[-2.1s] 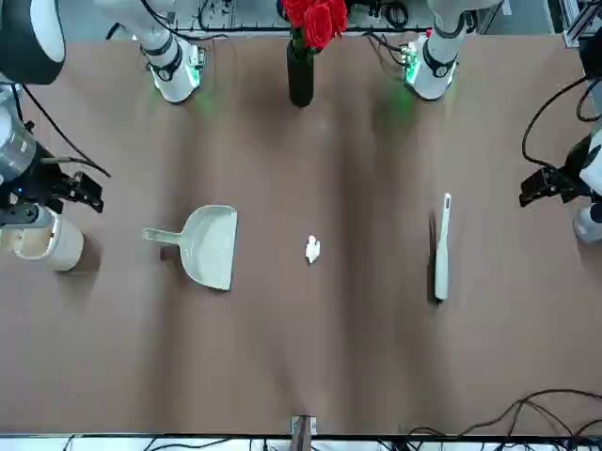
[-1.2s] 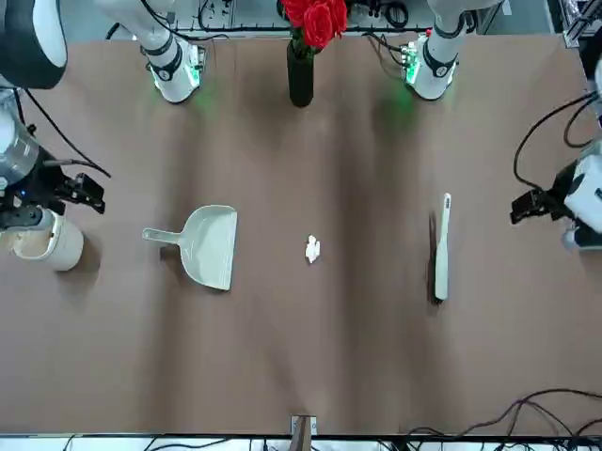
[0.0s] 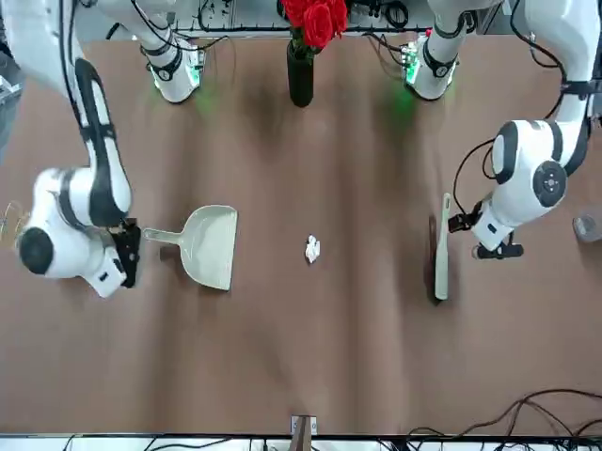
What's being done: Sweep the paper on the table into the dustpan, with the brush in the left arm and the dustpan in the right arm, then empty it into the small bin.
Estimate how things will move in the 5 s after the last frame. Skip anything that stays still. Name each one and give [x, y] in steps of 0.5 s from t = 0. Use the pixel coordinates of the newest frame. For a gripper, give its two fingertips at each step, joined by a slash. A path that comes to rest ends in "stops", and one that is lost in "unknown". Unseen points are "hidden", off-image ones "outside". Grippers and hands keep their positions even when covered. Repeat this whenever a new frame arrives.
pale green dustpan: [199, 246] [199, 246] [199, 246] [199, 246] [199, 246] [199, 246] [199, 246] [204, 244] [211, 239] [222, 237] [239, 238]
pale green brush with black bristles: [441, 250] [441, 250] [441, 250] [444, 251] [449, 256] [437, 263] [393, 252] [362, 235] [346, 220] [332, 210] [320, 212]
left gripper: [138, 237]/[134, 274] [152, 235]/[148, 271] [158, 228]/[155, 262] [166, 229]/[163, 251] [172, 235]/[171, 242] [172, 235]/[171, 242] [172, 235]/[171, 242] [177, 234]/[176, 242] [185, 233]/[185, 240] [198, 230]/[197, 238] [218, 227]/[217, 234]
right gripper: [475, 252]/[508, 251] [456, 240]/[487, 239] [445, 234]/[473, 233] [442, 232]/[460, 232] [444, 235]/[453, 235] [434, 239]/[443, 240] [391, 231]/[399, 233] [359, 218]/[367, 220] [343, 206]/[351, 207] [330, 197]/[338, 198] [318, 195]/[327, 195]

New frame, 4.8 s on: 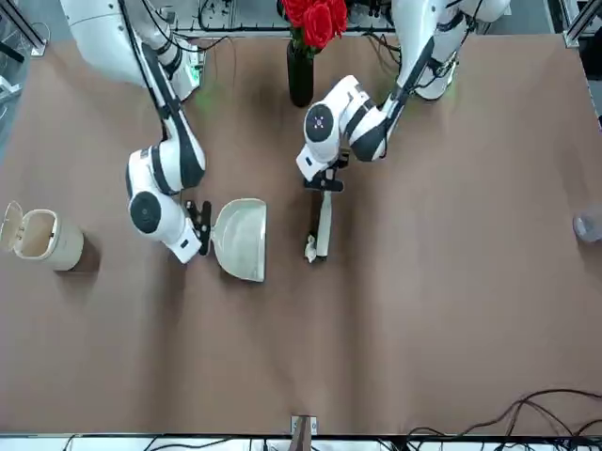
pale green dustpan: [231, 239] [251, 238] [262, 237] [265, 237] [265, 236] [264, 235] [262, 235] [255, 245] [256, 248] [252, 254] [238, 271]
pale green brush with black bristles: [325, 210] [314, 215] [309, 216] [305, 216] [303, 218] [297, 221] [289, 220] [281, 213] [309, 231] [373, 256] [438, 268]
crumpled white paper: [311, 249] [301, 249] [297, 251] [295, 253] [293, 253] [287, 256] [276, 260] [260, 261] [262, 264] [257, 270] [239, 288]
left gripper: [209, 228]/[208, 236] [232, 224]/[231, 232] [245, 222]/[243, 230] [249, 222]/[247, 229] [249, 222]/[247, 229] [248, 221]/[246, 228] [248, 220]/[246, 227] [238, 228]/[235, 236] [234, 228]/[231, 236] [221, 226]/[218, 234] [206, 232]/[201, 239]
right gripper: [323, 193]/[331, 194] [312, 197]/[320, 198] [305, 197]/[313, 198] [302, 197]/[310, 197] [301, 200]/[309, 200] [294, 204]/[303, 205] [287, 201]/[295, 202] [279, 195]/[288, 197] [307, 216]/[315, 218] [370, 240]/[378, 239] [436, 248]/[444, 247]

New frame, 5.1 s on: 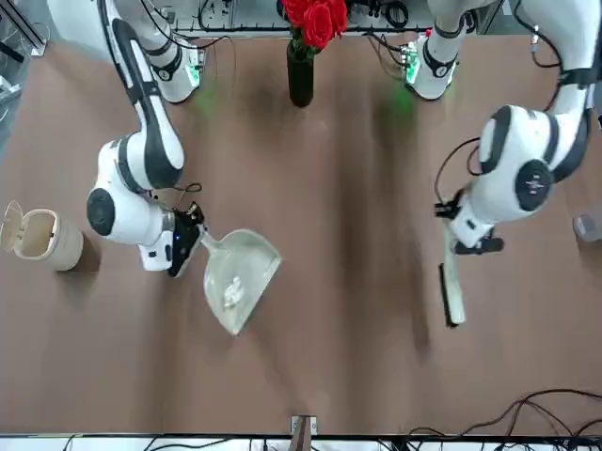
pale green dustpan: [233, 275] [197, 304] [140, 330] [102, 343] [98, 320] [76, 315] [45, 306] [30, 302] [25, 290] [29, 279] [33, 268]
pale green brush with black bristles: [450, 269] [474, 266] [464, 258] stops
crumpled white paper: [233, 292] [187, 322] [125, 346] [87, 336] [85, 297] hidden hidden hidden hidden hidden hidden
left gripper: [203, 234]/[198, 241] [182, 252]/[175, 256] [121, 281]/[113, 282] [87, 299]/[79, 296] [80, 280]/[76, 273] [52, 280]/[48, 273] [26, 272]/[22, 266] [19, 282]/[13, 276] [21, 273]/[15, 268] [27, 261]/[22, 256] [34, 249]/[28, 243]
right gripper: [448, 247]/[456, 246] [471, 247]/[480, 247] [462, 245]/[470, 245] [461, 247]/[472, 247] [459, 248]/[485, 248] [479, 256]/[511, 256] [527, 252]/[568, 244] [550, 234]/[593, 228] [540, 202]/[585, 197] [558, 195]/[593, 191] [576, 188]/[600, 184]

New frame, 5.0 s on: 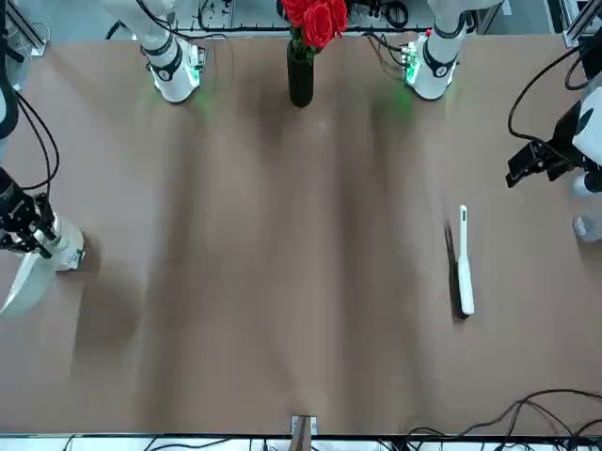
pale green dustpan: [33, 268] [36, 263] [39, 261] [37, 257] [30, 259] [24, 256] [23, 257] [20, 250] [15, 244] stops
left gripper: [34, 249]/[28, 243] [38, 241]/[32, 236] [39, 234]/[34, 228] [38, 229]/[32, 224] [31, 228]/[25, 223] [25, 224]/[19, 218] [25, 224]/[19, 218] [21, 216]/[16, 211] [15, 210]/[9, 205] stops

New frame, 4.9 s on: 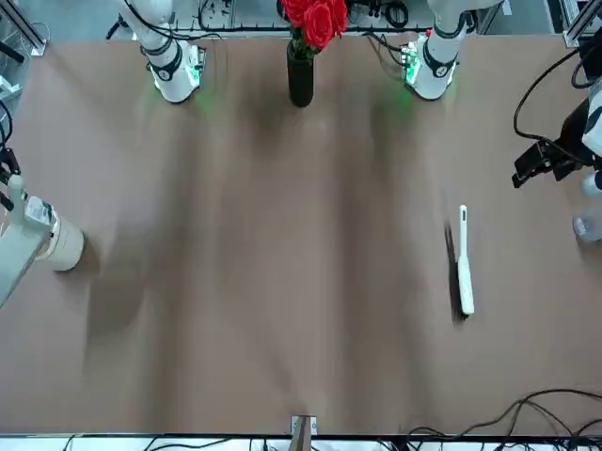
pale green dustpan: [13, 242] [13, 241] [15, 239] [41, 263] [103, 282] [159, 275] [151, 263] [149, 258] [152, 260] [153, 253] [163, 245]
left gripper: [11, 209]/[6, 203] [9, 208]/[4, 202] [14, 208]/[8, 202] [35, 221]/[28, 215] [75, 237]/[67, 235] [138, 231]/[132, 237] [121, 243]/[118, 250] [114, 252]/[113, 260] [120, 256]/[119, 263] [123, 251]/[122, 259] [135, 236]/[134, 256]

